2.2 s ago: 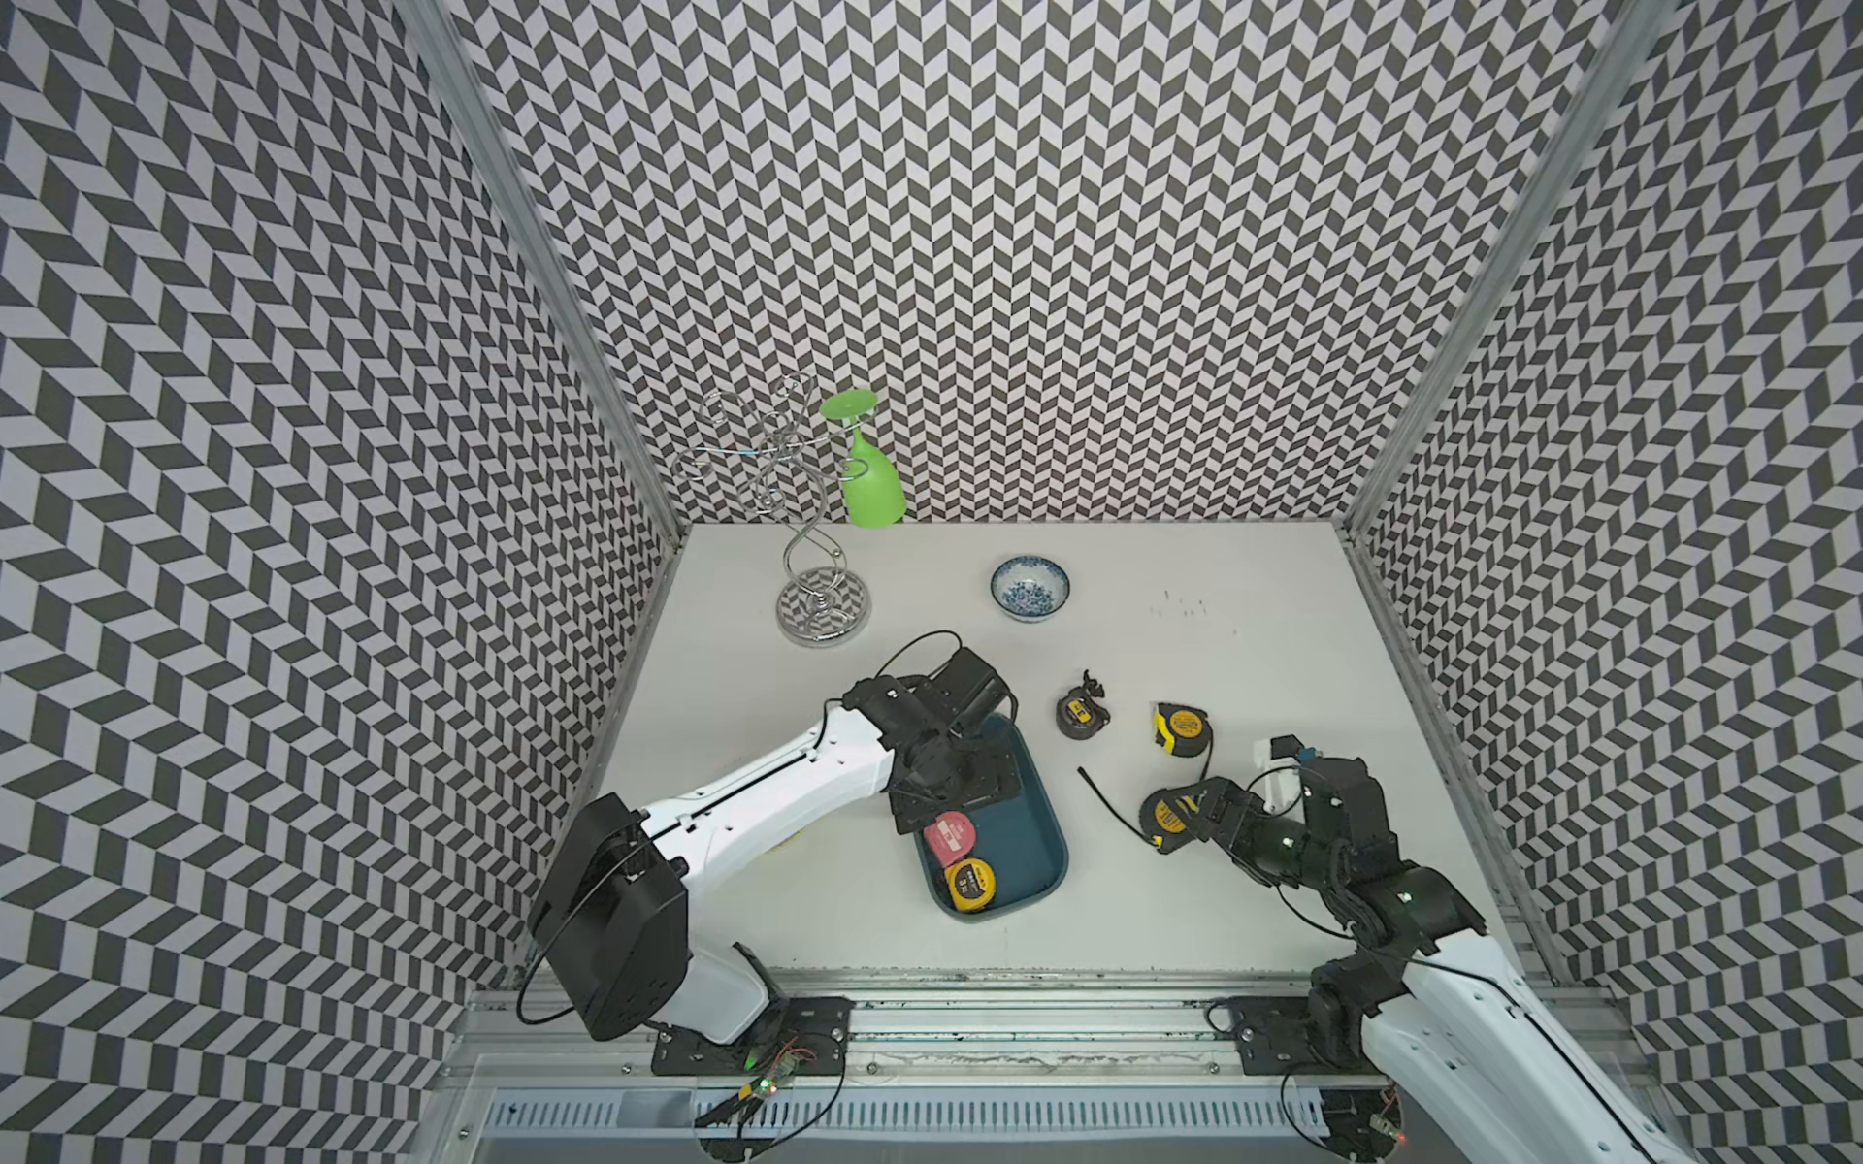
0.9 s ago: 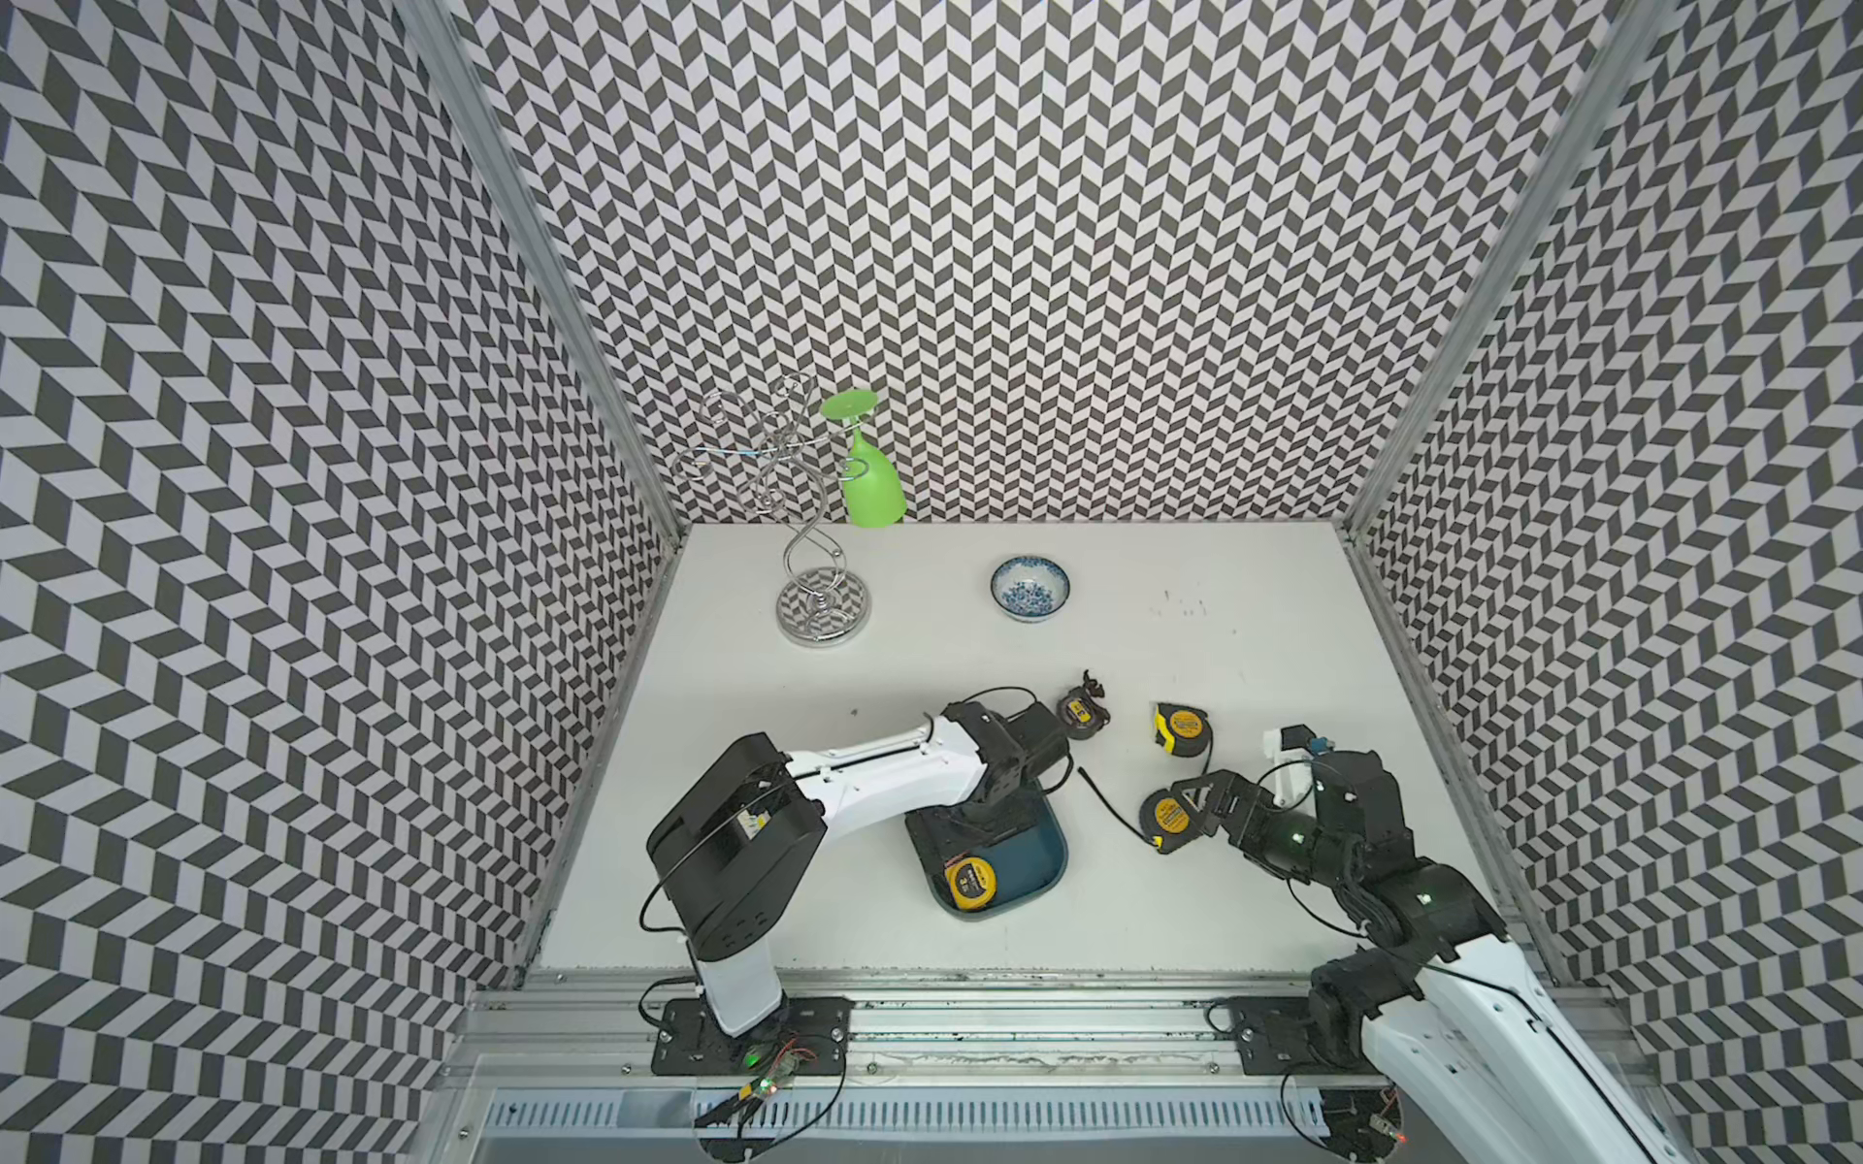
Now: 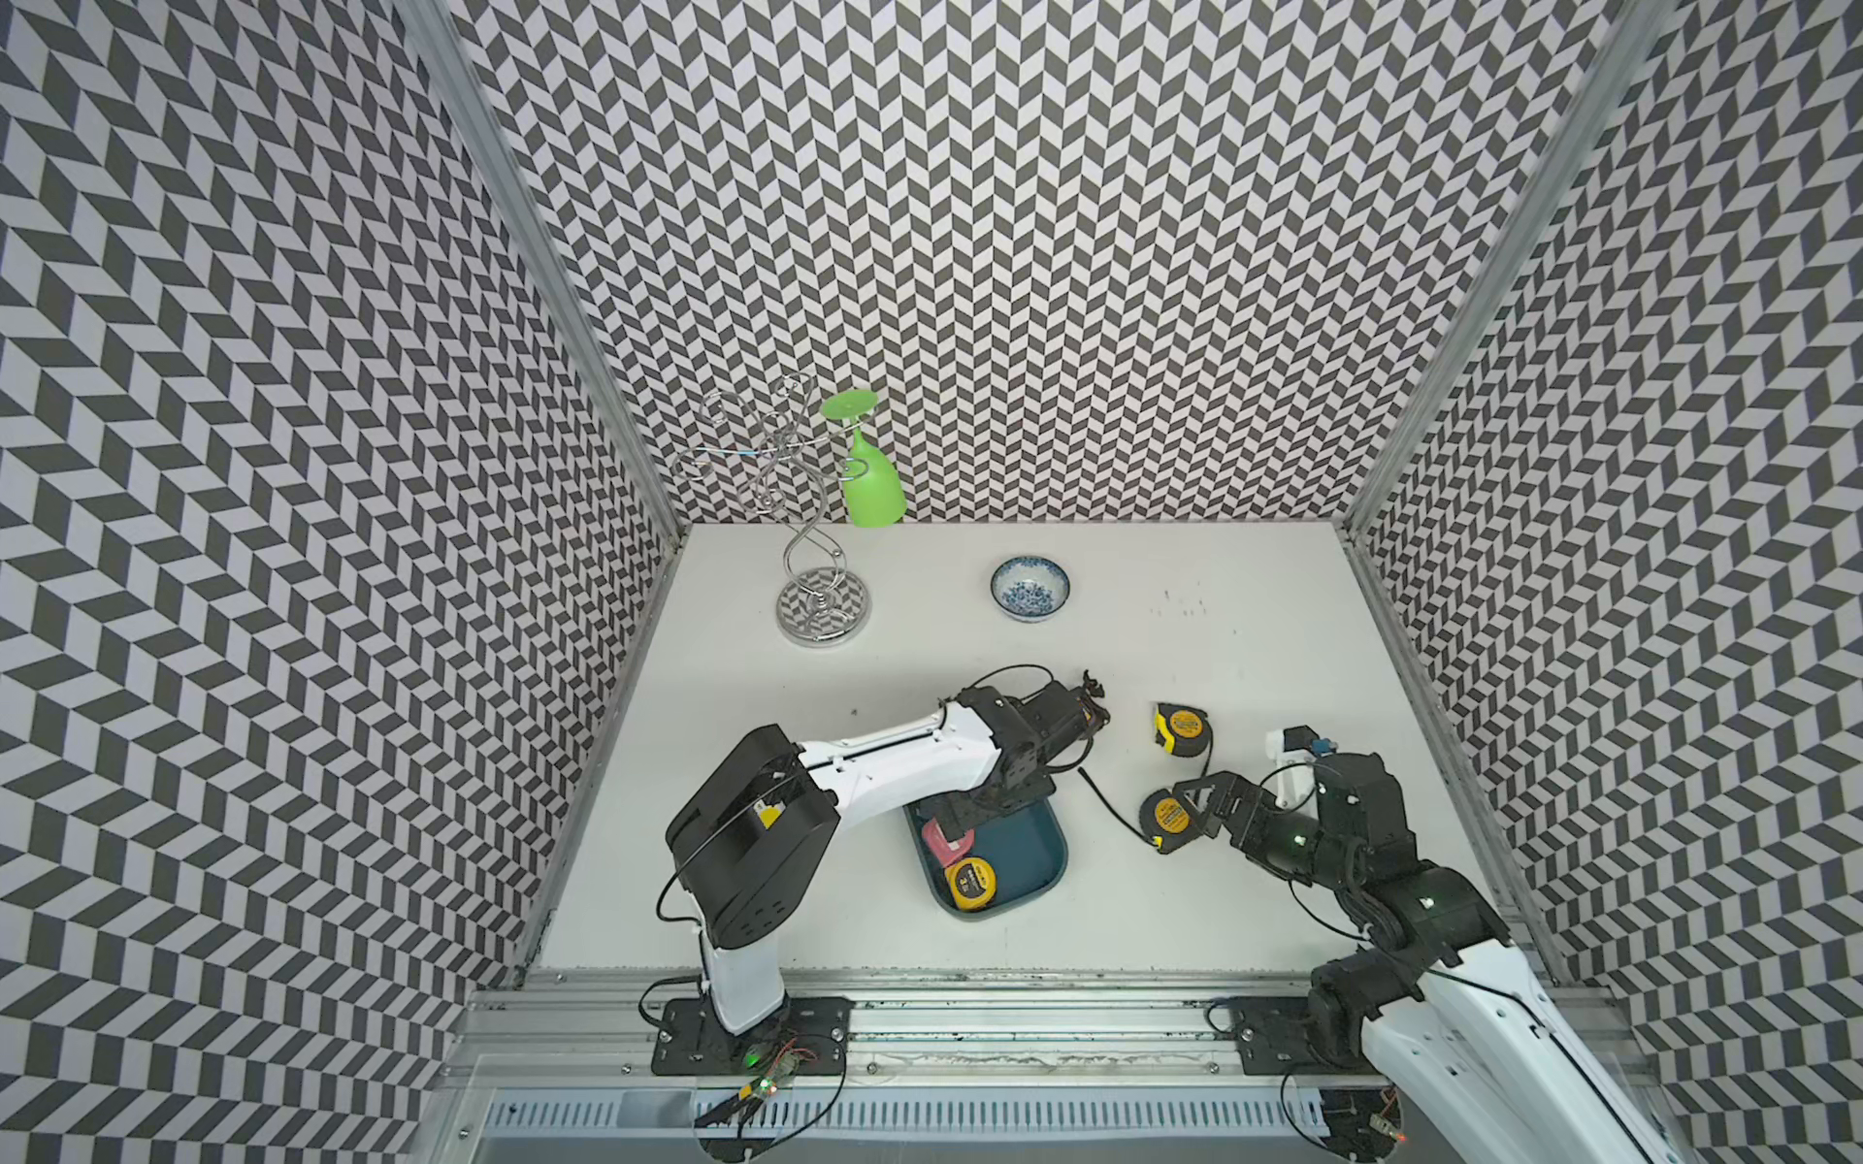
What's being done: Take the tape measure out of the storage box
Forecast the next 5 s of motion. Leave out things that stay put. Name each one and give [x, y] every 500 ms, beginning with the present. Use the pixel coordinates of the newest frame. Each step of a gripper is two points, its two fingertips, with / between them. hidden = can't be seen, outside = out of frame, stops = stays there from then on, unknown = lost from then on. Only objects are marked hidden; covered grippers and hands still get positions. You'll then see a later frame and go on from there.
pink tape measure: [949, 838] [960, 829] [967, 826] [969, 832] hidden hidden [967, 824] [975, 812] [1016, 725] [1078, 712] [1109, 708]
robot's left gripper: [954, 820]/[1020, 790] [970, 814]/[1033, 788] [973, 807]/[1041, 779] [947, 841]/[1016, 815] [946, 857]/[1012, 828] [941, 840]/[998, 811] [942, 824]/[984, 800] [951, 813]/[990, 793] [997, 724]/[1036, 696] [1065, 710]/[1104, 679] [1097, 704]/[1136, 673]
robot's right gripper: [1175, 789]/[1224, 821] [1176, 789]/[1225, 821] [1176, 789]/[1225, 821] [1176, 789]/[1225, 820] [1175, 789]/[1225, 820] [1174, 785]/[1223, 816] [1170, 779]/[1219, 809] [1168, 778]/[1217, 808] [1157, 749]/[1196, 764] [1130, 726]/[1164, 727] [1120, 701]/[1148, 704]

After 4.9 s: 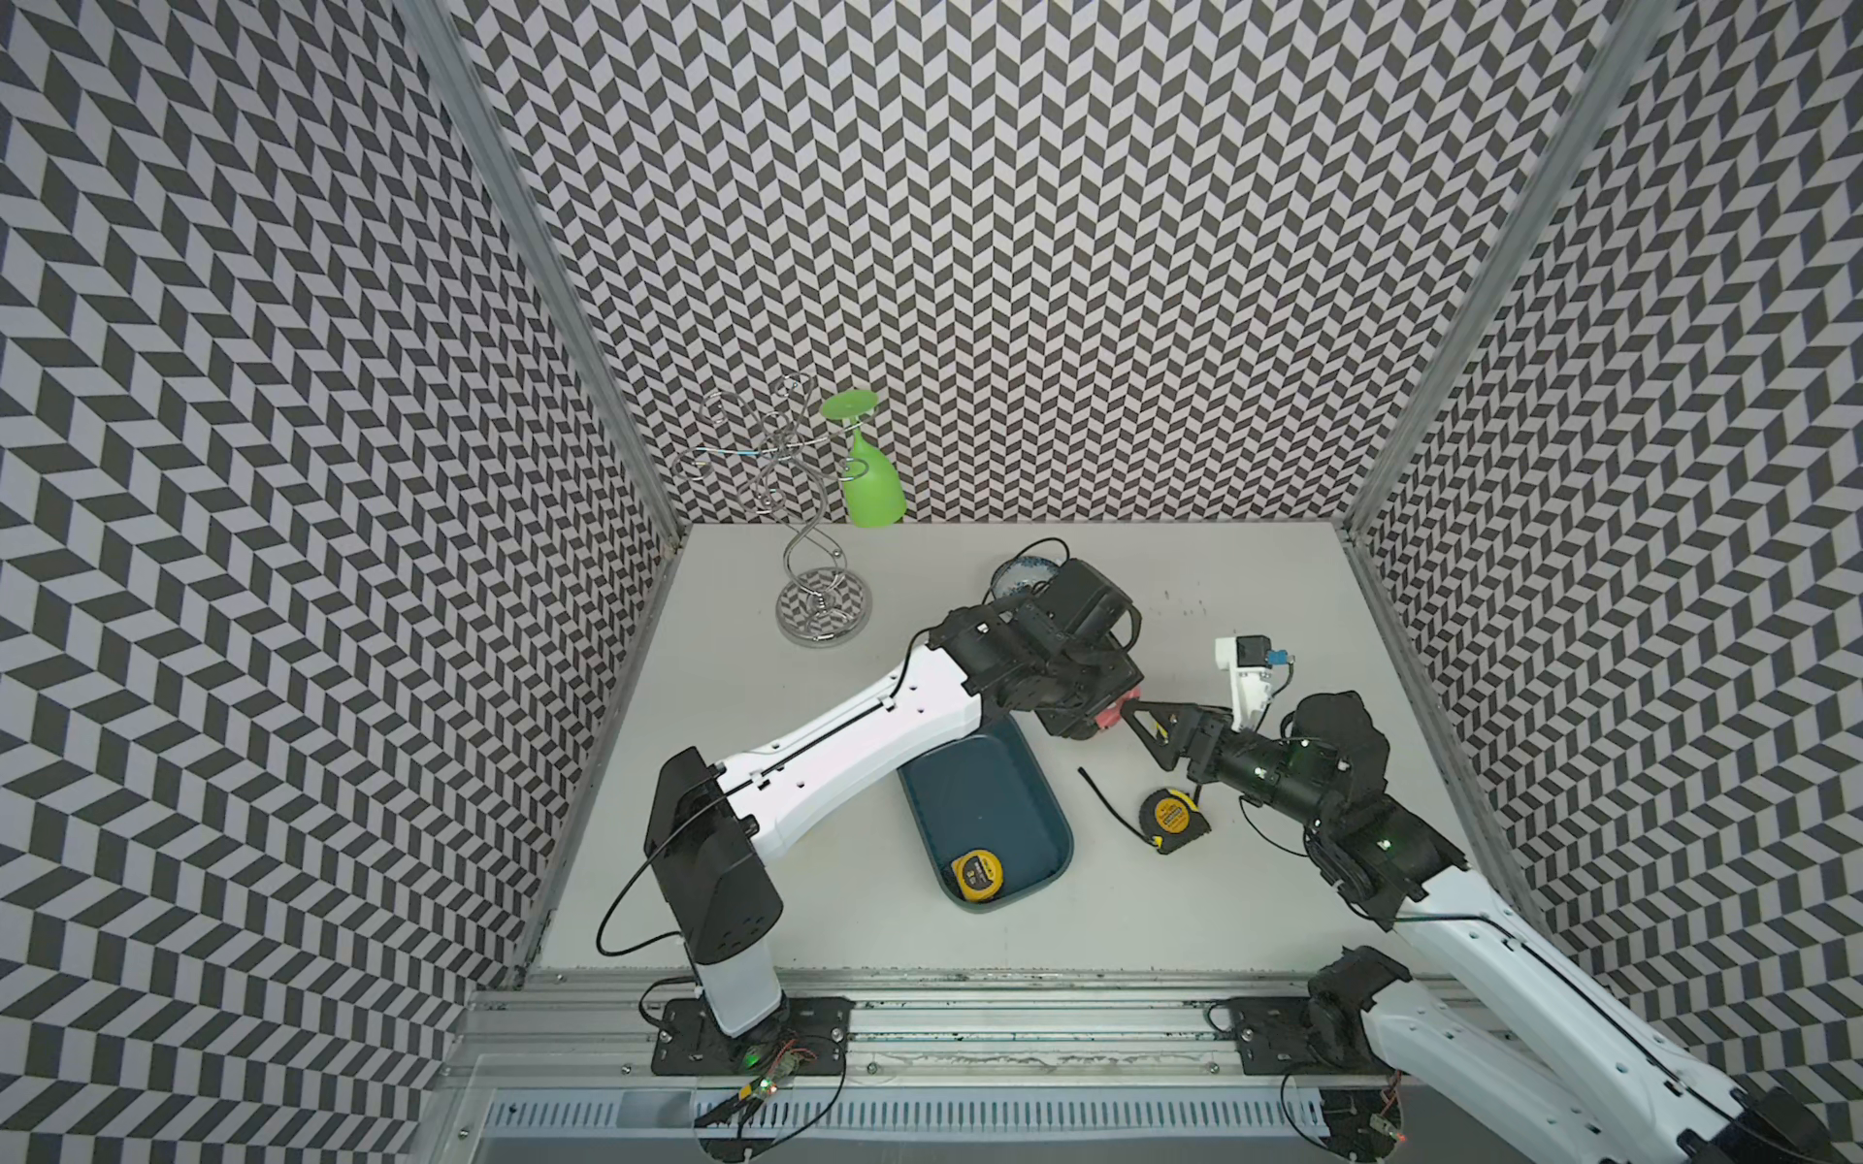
pink tape measure: [1106, 707] [1118, 708] [1128, 705] [1166, 690] [1221, 724] [1234, 773] [1234, 800] stops
robot's left gripper: [1095, 704]/[1134, 673] [1113, 706]/[1152, 675] [1121, 701]/[1160, 671] [1105, 707]/[1172, 660] [1052, 713]/[1119, 669] [1016, 705]/[1081, 664] [1013, 702]/[1079, 665] [1002, 712]/[1072, 682] [975, 797]/[1050, 818] [953, 808]/[1018, 854] [961, 825]/[1019, 879]
robot's right gripper: [1122, 707]/[1150, 710] [1113, 694]/[1142, 698] [1135, 691]/[1139, 692] [1145, 687]/[1153, 690] [1220, 722]/[1229, 731] [1237, 790]/[1246, 802] [1230, 795]/[1250, 823] [1226, 794]/[1267, 846] [1230, 760]/[1281, 813] stops

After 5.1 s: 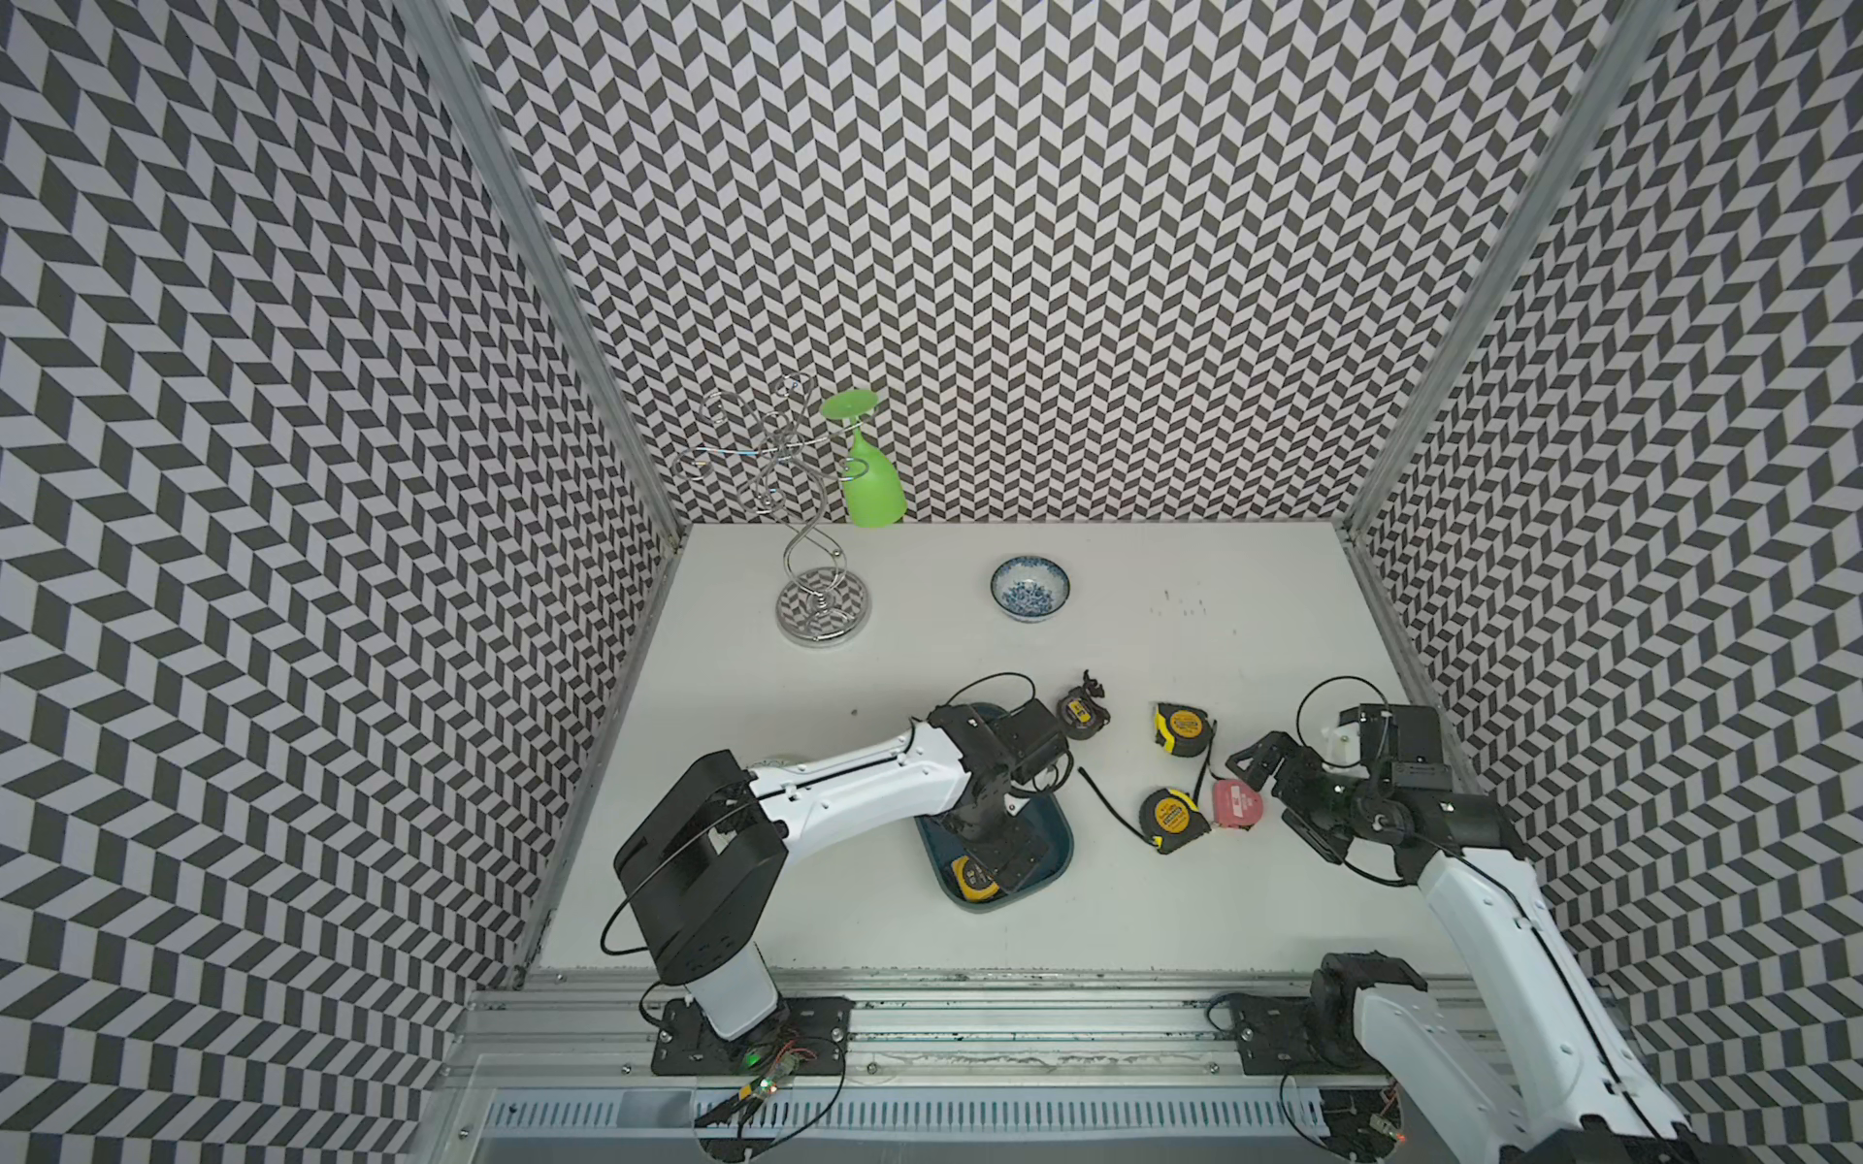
yellow tape measure: [978, 876] [975, 882] [978, 877] [985, 862] [1016, 809] [1011, 742] [1038, 702] [1066, 690] [1083, 690] [1091, 690] [1114, 675]
robot's left gripper: [961, 828]/[1019, 881] [953, 848]/[1010, 898] [956, 867]/[996, 900] [968, 848]/[1008, 878] [1002, 785]/[1048, 806] [991, 730]/[1042, 726] [1021, 697]/[1065, 672] [1049, 686]/[1086, 654] [1068, 685]/[1104, 651] [1077, 685]/[1114, 652] [1066, 693]/[1127, 643]
robot's right gripper: [1229, 762]/[1282, 814] [1225, 762]/[1279, 813] [1225, 761]/[1279, 812] [1224, 761]/[1278, 812] [1219, 751]/[1274, 797] [1188, 724]/[1237, 753] [1133, 713]/[1174, 715] [1090, 710]/[1130, 701] [1078, 690]/[1106, 684] [1083, 688]/[1095, 685] [1102, 678]/[1114, 677]

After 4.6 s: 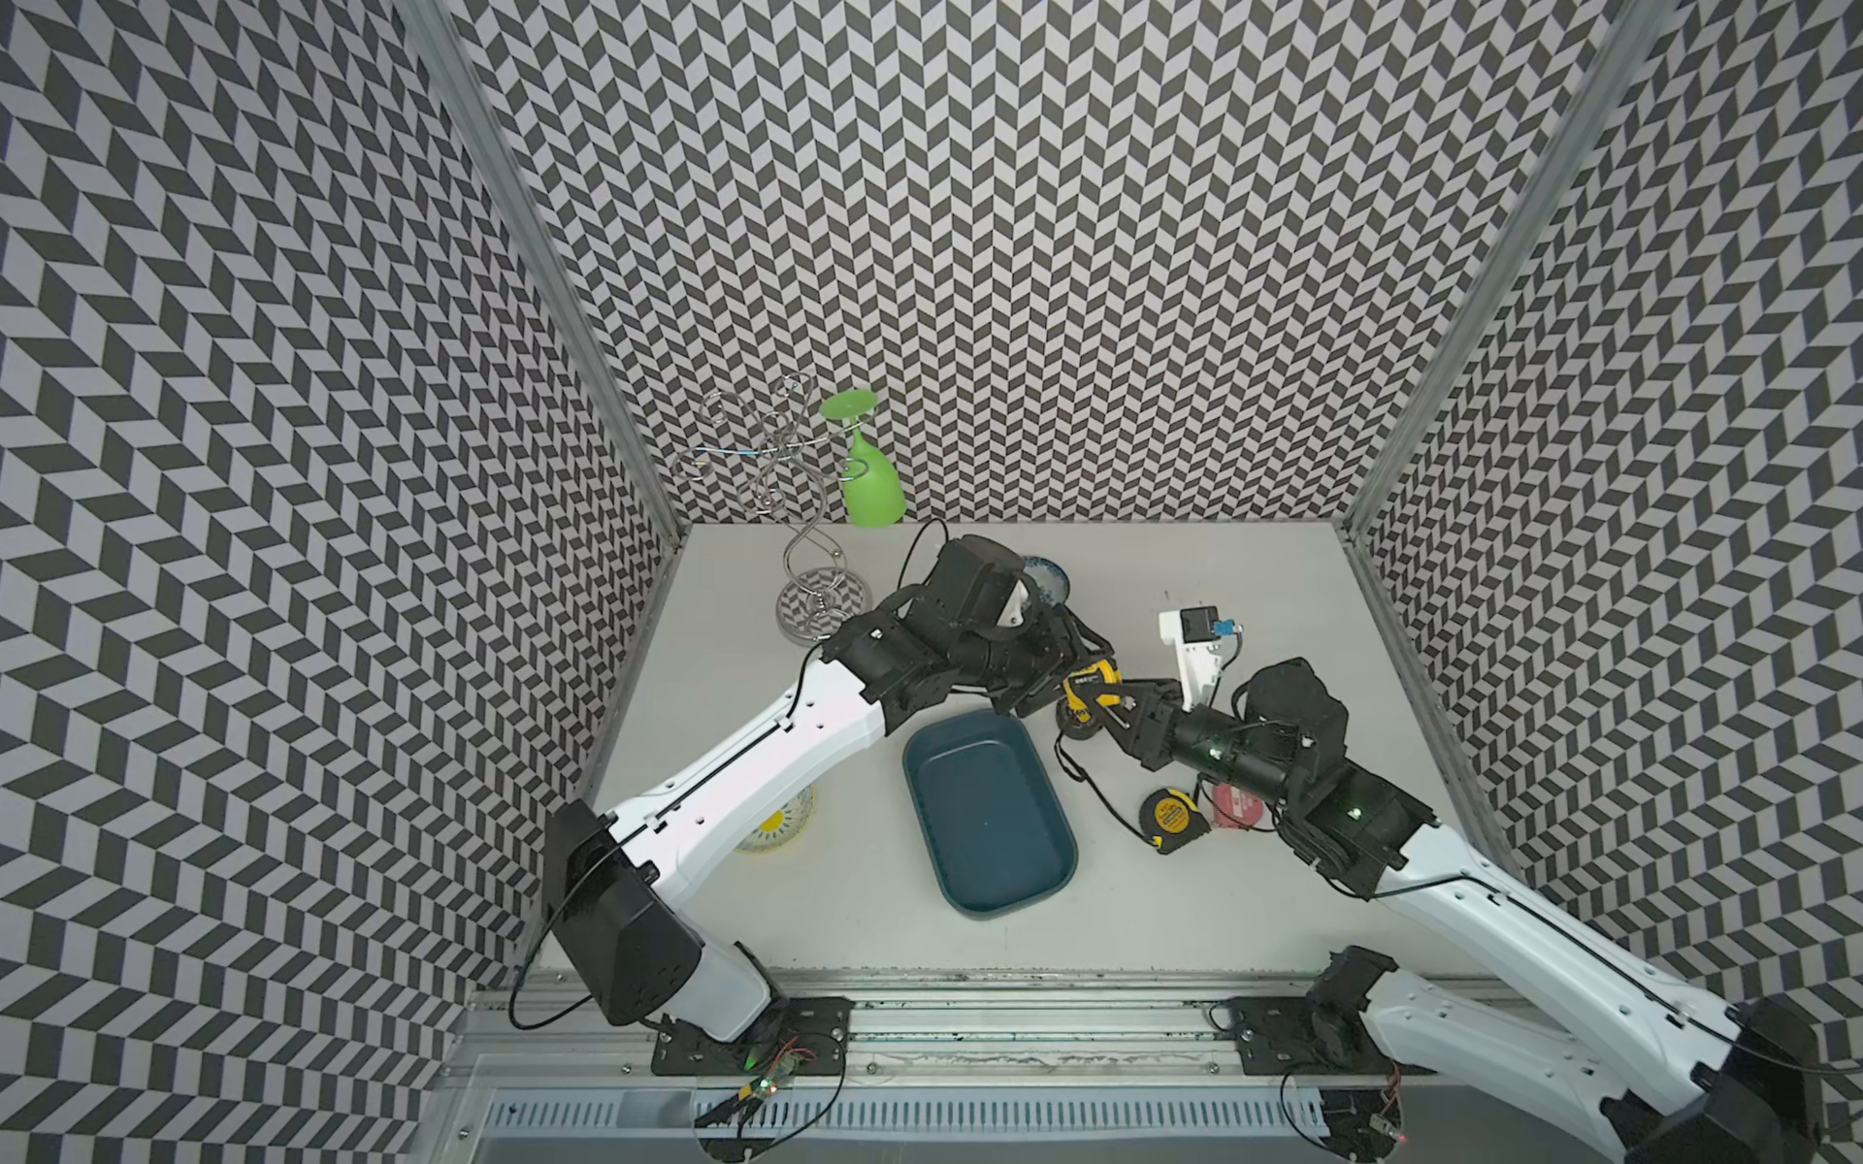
yellow tape measure: [1092, 690] [1118, 672] [1133, 707] [1106, 771] [1097, 780] stops
robot's left gripper: [1077, 684]/[1113, 652] [1062, 692]/[1123, 643] [995, 685]/[1056, 640] [972, 707]/[1034, 665] [970, 708]/[1032, 666] [966, 717]/[1028, 675] [956, 711]/[1019, 670] [859, 688]/[932, 667] [780, 691]/[853, 679] [755, 669]/[827, 665] [751, 669]/[823, 667]
robot's right gripper: [1083, 688]/[1096, 685] [1111, 673]/[1124, 673] [1127, 724]/[1138, 728] [1099, 773]/[1110, 779] [1089, 785]/[1100, 790] [1087, 791]/[1109, 800] [1095, 778]/[1132, 790] [1131, 696]/[1190, 706] [1213, 639]/[1285, 655] [1233, 670]/[1309, 678] [1244, 666]/[1321, 679]

